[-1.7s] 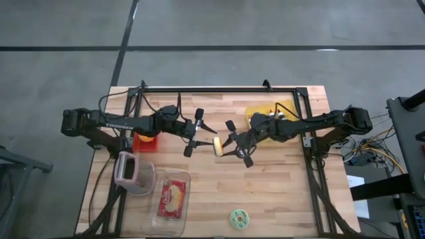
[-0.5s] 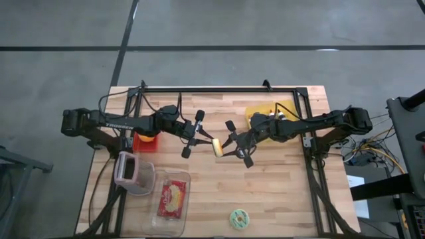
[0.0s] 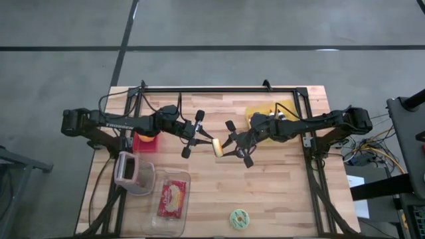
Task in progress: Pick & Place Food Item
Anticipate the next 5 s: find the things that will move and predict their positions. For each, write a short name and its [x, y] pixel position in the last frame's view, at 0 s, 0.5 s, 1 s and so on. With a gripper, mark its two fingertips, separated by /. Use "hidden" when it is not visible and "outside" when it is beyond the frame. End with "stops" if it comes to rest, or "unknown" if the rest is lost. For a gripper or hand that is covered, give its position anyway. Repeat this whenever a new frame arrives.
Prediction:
chocolate-iced donut: [217, 147] [217, 148] [217, 148] [216, 148] [216, 148] [216, 147] [210, 137] [184, 118] [157, 124] [148, 130] [148, 136]
robot's left gripper: [215, 141]/[214, 144] [215, 141]/[214, 144] [215, 141]/[214, 144] [215, 141]/[214, 144] [215, 141]/[214, 144] [215, 141]/[214, 144] [210, 134]/[209, 137] [181, 111]/[182, 114] [149, 114]/[151, 116] [143, 123]/[145, 125] [142, 131]/[144, 134]
robot's right gripper: [220, 156]/[217, 151] [219, 156]/[217, 151] [220, 158]/[216, 149] [221, 160]/[215, 147] [221, 160]/[216, 147] [233, 160]/[227, 149] [238, 162]/[233, 151] stops

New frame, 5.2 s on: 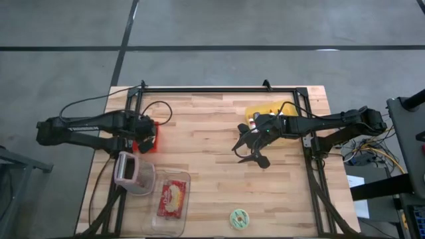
robot's left gripper: [143, 131]/[144, 134] [143, 132]/[144, 134] [143, 132]/[145, 134] [146, 134]/[147, 136] [145, 133]/[147, 135] [145, 133]/[147, 135] [146, 137]/[148, 138] [147, 138]/[149, 139] [146, 137]/[152, 140] stops

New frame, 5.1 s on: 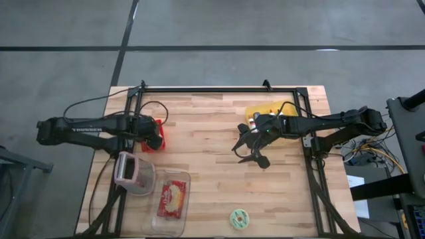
robot's left gripper: [144, 134]/[153, 139] [158, 119]/[166, 124] [187, 112]/[189, 123] [186, 112]/[186, 125] stops
robot's right gripper: [238, 163]/[232, 151] [238, 162]/[232, 151] [238, 163]/[232, 151] [238, 162]/[232, 151] [238, 163]/[232, 151] [237, 162]/[231, 151] [235, 161]/[230, 150] [230, 149]/[232, 141] [239, 173]/[241, 165] [236, 196]/[240, 190] [239, 218]/[244, 209]

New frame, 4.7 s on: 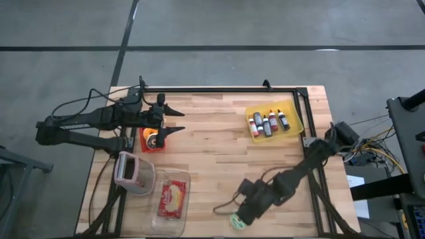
robot's right gripper: [238, 208]/[243, 200] [239, 218]/[245, 209] [240, 220]/[246, 211] [240, 221]/[246, 212] [240, 221]/[246, 212] [238, 221]/[244, 213] [242, 219]/[248, 211] [240, 221]/[246, 213] [239, 220]/[245, 212] [240, 219]/[244, 213] [241, 217]/[243, 215]

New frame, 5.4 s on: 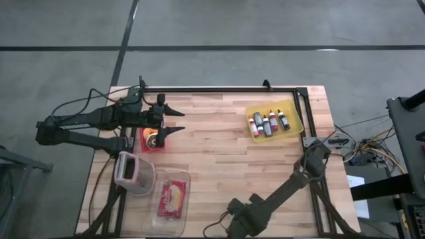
green-iced donut: hidden hidden hidden [223, 139] [220, 138] hidden [208, 127] [211, 121] [213, 114] stops
robot's right gripper: [242, 217]/[244, 214] [242, 204]/[244, 202] [233, 184]/[234, 182] [226, 145]/[227, 142] [216, 134]/[217, 131] [201, 136]/[201, 133] [216, 113]/[218, 111] [217, 108]/[219, 106] stops

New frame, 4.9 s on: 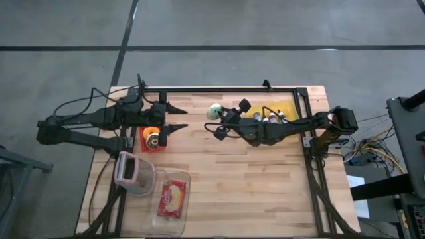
robot's left gripper: [188, 113]/[188, 125] [195, 110]/[197, 121] [205, 112]/[208, 122] [207, 109]/[210, 119] [208, 110]/[211, 120] [208, 112]/[211, 118] stops
robot's right gripper: [217, 109]/[219, 106] [214, 111]/[216, 108] [214, 112]/[215, 109] [214, 112]/[215, 109] [213, 112]/[215, 110] [213, 112]/[215, 110] [213, 112]/[215, 110] [213, 112]/[215, 109] [212, 114]/[217, 108] stops

